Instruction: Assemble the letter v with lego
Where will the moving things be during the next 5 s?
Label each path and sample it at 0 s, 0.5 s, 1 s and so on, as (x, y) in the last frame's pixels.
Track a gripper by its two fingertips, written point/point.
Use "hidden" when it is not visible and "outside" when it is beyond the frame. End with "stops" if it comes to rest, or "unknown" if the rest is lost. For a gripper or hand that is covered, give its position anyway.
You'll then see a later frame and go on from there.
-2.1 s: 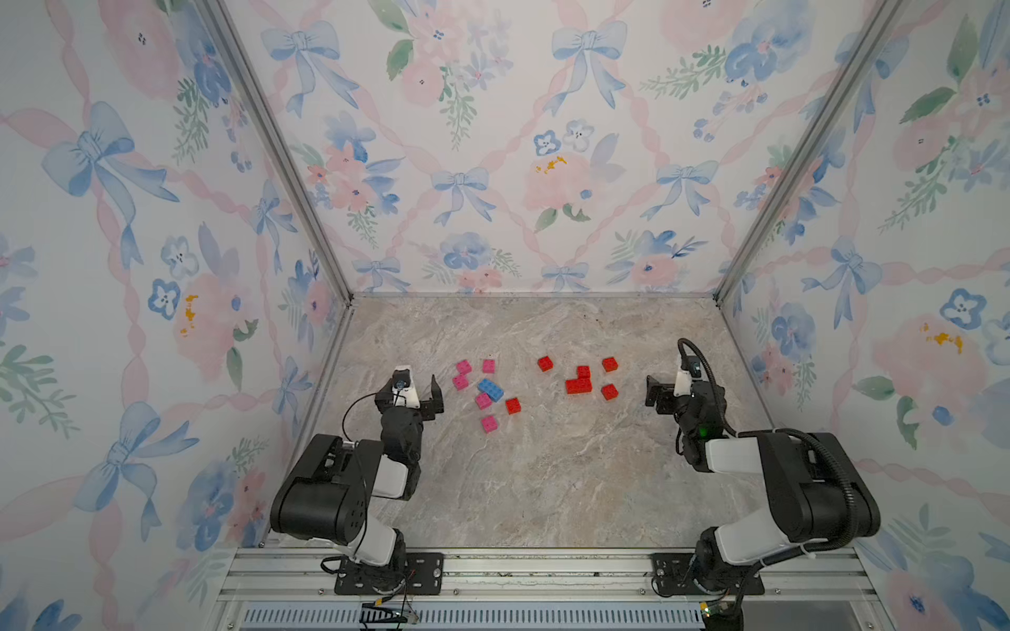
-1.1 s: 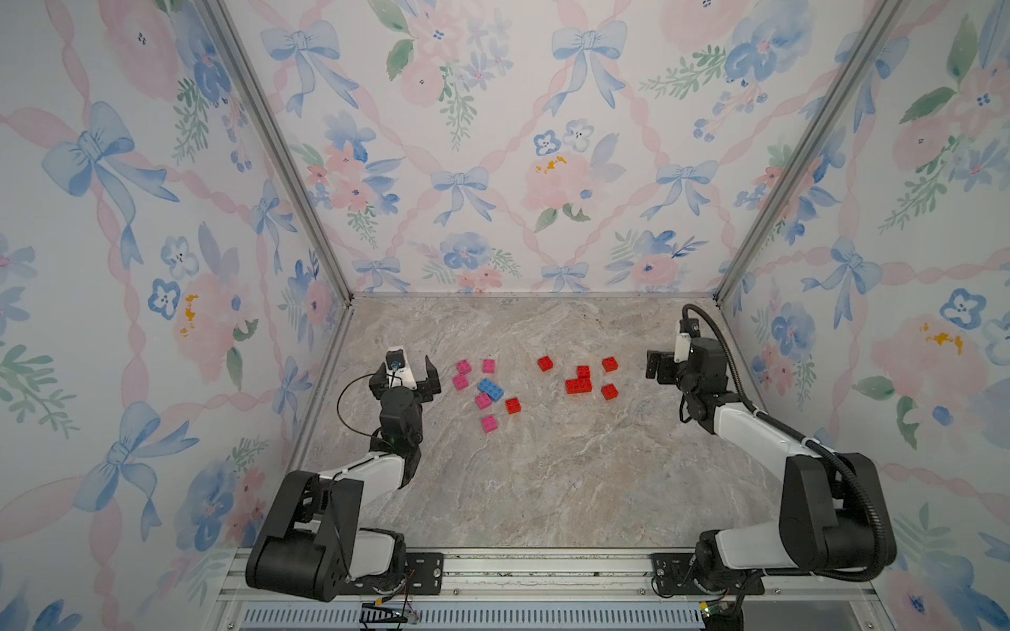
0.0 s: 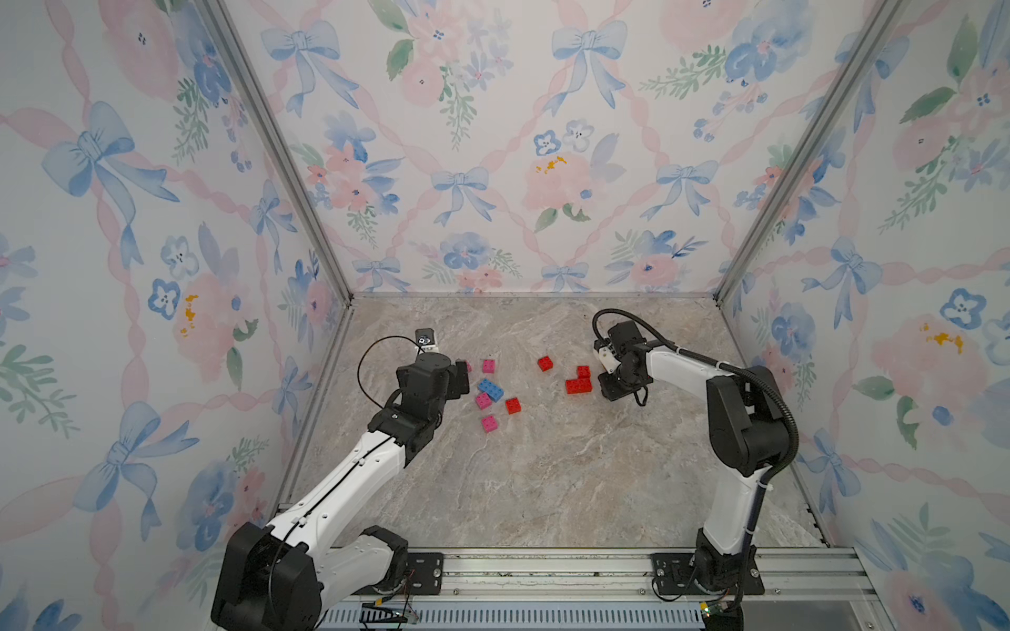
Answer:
long red lego brick: (578, 385) (578, 385) hidden (578, 385) (578, 385) (578, 385) (578, 385) (579, 401) (581, 416) (582, 432) (579, 430)
robot's left gripper: (418, 365)/(458, 362) (431, 347)/(470, 345) (437, 351)/(475, 352) stops
robot's right gripper: (604, 394)/(616, 389) (587, 413)/(595, 411) (571, 434)/(581, 434) (563, 426)/(596, 425) (569, 388)/(605, 388) (565, 387)/(593, 383) (568, 387)/(590, 384) (577, 411)/(601, 407) (567, 436)/(592, 432) stops

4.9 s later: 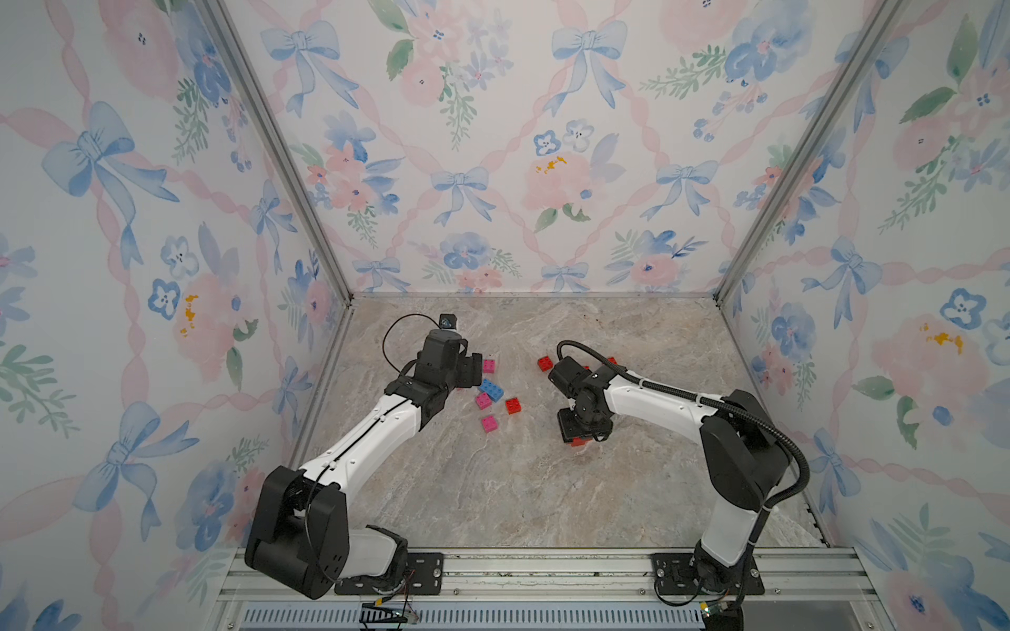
small red lego brick: (578, 439) (574, 418) (570, 413) (570, 413) (570, 413) (570, 413) (570, 413) (570, 413) hidden (570, 413) (570, 413)
long red lego brick: (579, 434) (576, 413) (571, 409) (571, 409) (571, 409) (571, 409) (571, 409) (571, 409) hidden (571, 409) (571, 409)
small red lego brick: (544, 363) (544, 363) (544, 363) (544, 363) hidden (561, 382) (597, 429) hidden (601, 445) stops
robot's left gripper: (440, 357)/(477, 359) (440, 357)/(477, 359) (440, 357)/(477, 359) (439, 357)/(477, 359) (439, 358)/(476, 360) (439, 358)/(476, 360) (440, 359)/(476, 362) (440, 361)/(476, 363) (438, 357)/(475, 359) (423, 356)/(457, 354) (423, 356)/(458, 354)
robot's right gripper: (566, 437)/(590, 433) (564, 414)/(587, 415) (555, 406)/(589, 404) (545, 366)/(567, 355) (539, 363)/(552, 355) (552, 364)/(561, 360) (604, 416)/(616, 415) (593, 443)/(608, 442) (564, 416)/(588, 408) (510, 416)/(530, 406) (506, 410)/(519, 405)

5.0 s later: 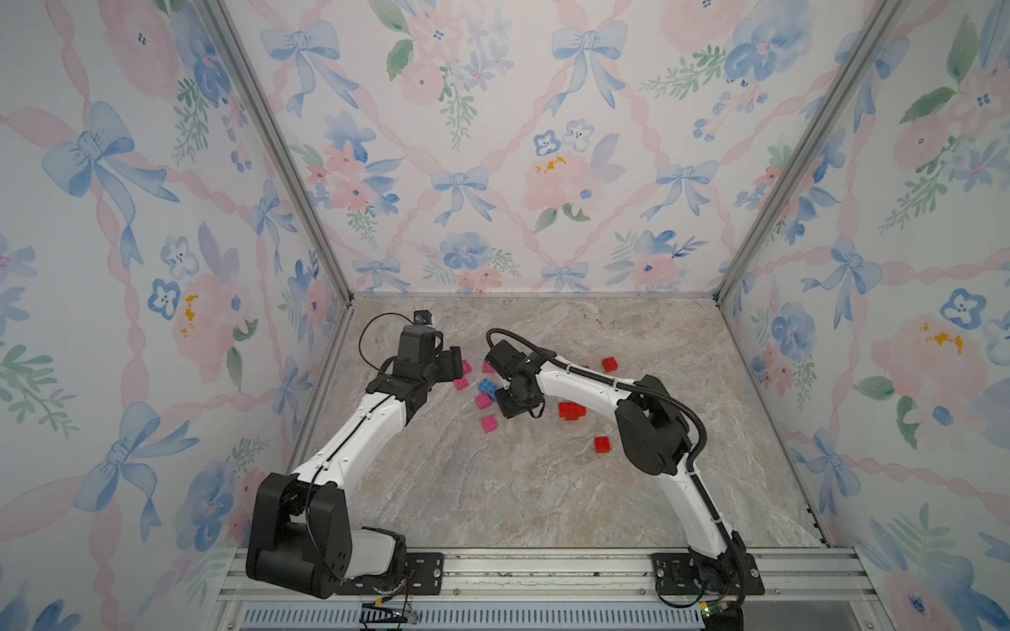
small red lego brick: hidden hidden (634, 450) (630, 445) (622, 435) (616, 431) (613, 436) stops
robot's left gripper: (423, 356)/(458, 354) (446, 360)/(481, 360) (510, 392)/(544, 393) (510, 400)/(542, 398) (504, 400)/(536, 397) (509, 398)/(540, 395) (508, 400)/(538, 396) (508, 400)/(538, 397) (508, 400)/(538, 397) (516, 401)/(544, 396) (529, 411)/(551, 406)
robot's right gripper: (506, 410)/(519, 405) (560, 397)/(571, 395) (633, 451)/(645, 450) (625, 450)/(643, 449) (629, 448)/(640, 447) (607, 433)/(618, 432) (606, 440)/(617, 438) (605, 441)/(616, 440) (607, 440)/(619, 439) (605, 440)/(616, 440) (601, 426)/(619, 425)

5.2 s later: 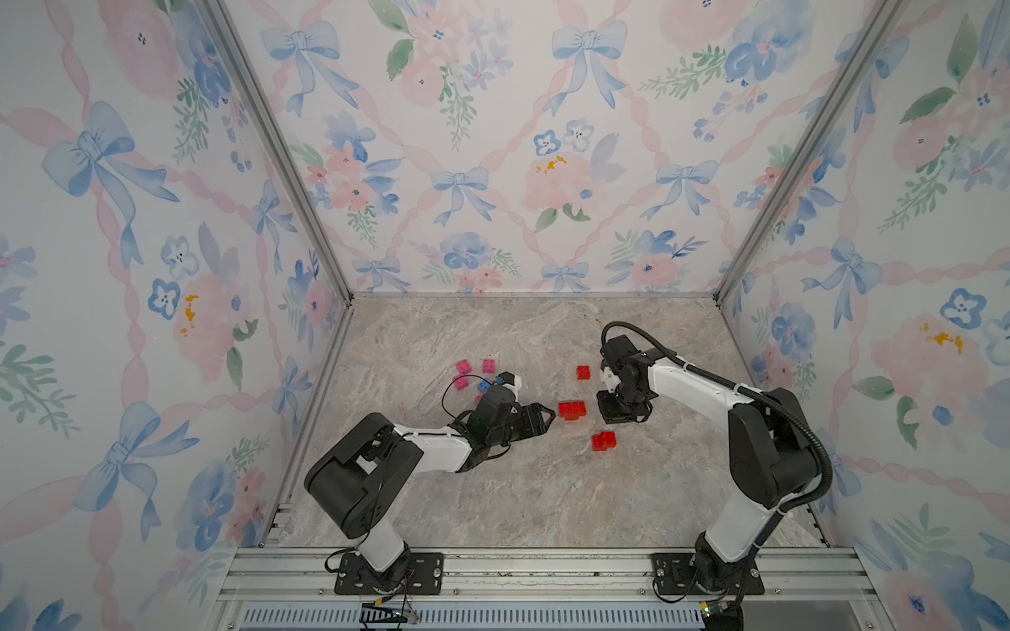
small red lego brick: (600, 443) (601, 448) (600, 452) (600, 453) (600, 454) (600, 454) hidden hidden (604, 423) (604, 423) hidden
robot's left gripper: (534, 420)/(554, 414) (547, 423)/(564, 417) (558, 417)/(571, 411) (560, 417)/(573, 410) (562, 418)/(572, 412) (563, 417)/(572, 411) (564, 416)/(573, 411) (563, 416)/(574, 409) (561, 413)/(570, 407) (565, 411)/(570, 407) (553, 414)/(558, 410)
robot's right gripper: (606, 422)/(611, 421) (606, 440)/(611, 439) (611, 436)/(631, 431) (596, 453)/(613, 435) (591, 453)/(606, 439) (595, 459)/(607, 448) (600, 457)/(609, 449) (604, 427)/(612, 420) (604, 424)/(612, 416) (598, 422)/(605, 413) (586, 411)/(591, 401)

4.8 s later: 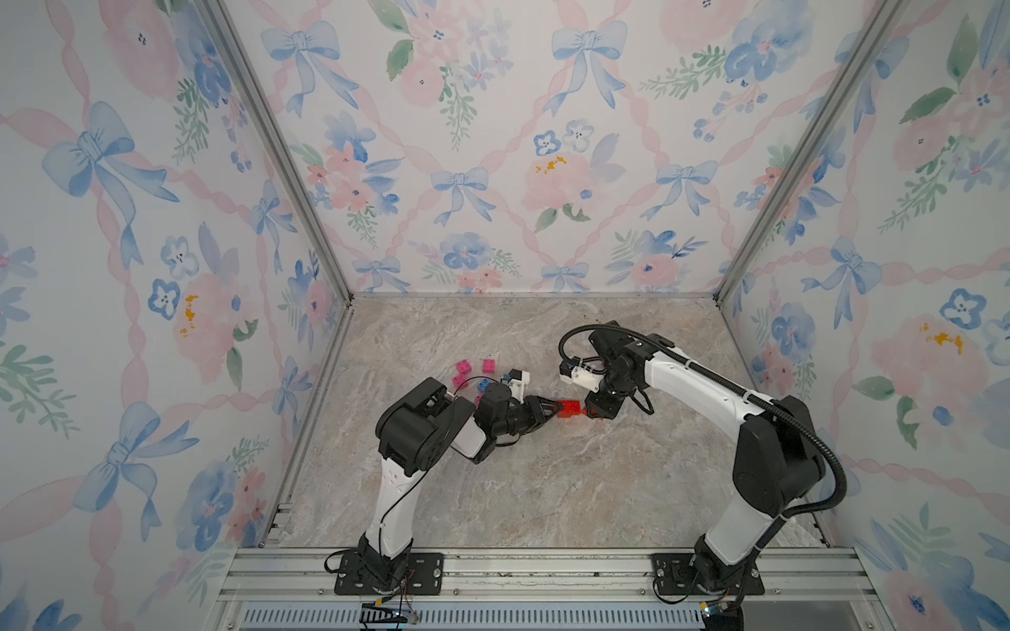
small red lego brick: (567, 412) (567, 416) (567, 416) (567, 416) (570, 422) (574, 430) (574, 431) (574, 431) (571, 431) (563, 428) (554, 426)
long red lego brick: (568, 407) (565, 412) (565, 412) (565, 412) (569, 417) (576, 426) (578, 426) (578, 426) (573, 426) (564, 424) (555, 421)
robot's right gripper: (589, 415)/(594, 405) (586, 412)/(589, 402) (584, 405)/(588, 395) (568, 399)/(573, 389) (571, 401)/(576, 391) (585, 404)/(592, 396) (613, 401)/(623, 394) (615, 404)/(624, 398) (604, 409)/(611, 401) (579, 425)/(582, 414) (573, 424)/(574, 413)

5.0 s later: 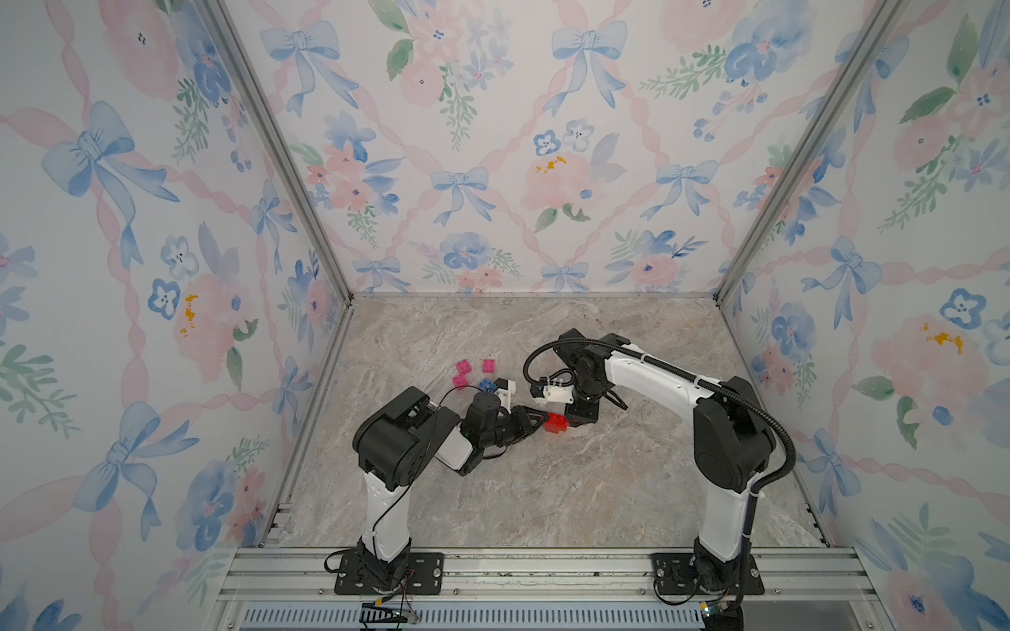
small red lego brick: hidden hidden hidden hidden (575, 403) (582, 382) (581, 382) (582, 388) (587, 405) hidden hidden
small red lego brick: hidden hidden hidden hidden (582, 401) (590, 380) (589, 380) (589, 385) (592, 398) hidden hidden
small red lego brick: hidden hidden hidden hidden hidden (582, 371) (582, 371) (583, 377) (584, 394) stops
robot's right gripper: (573, 424)/(574, 413) (570, 423)/(572, 412) (569, 425)/(571, 415) (567, 429)/(571, 413) (589, 368)/(609, 357) (591, 376)/(607, 372) (598, 357)/(601, 355) (587, 367)/(588, 367) (598, 395)/(604, 393) (586, 414)/(592, 402) (588, 409)/(593, 397)

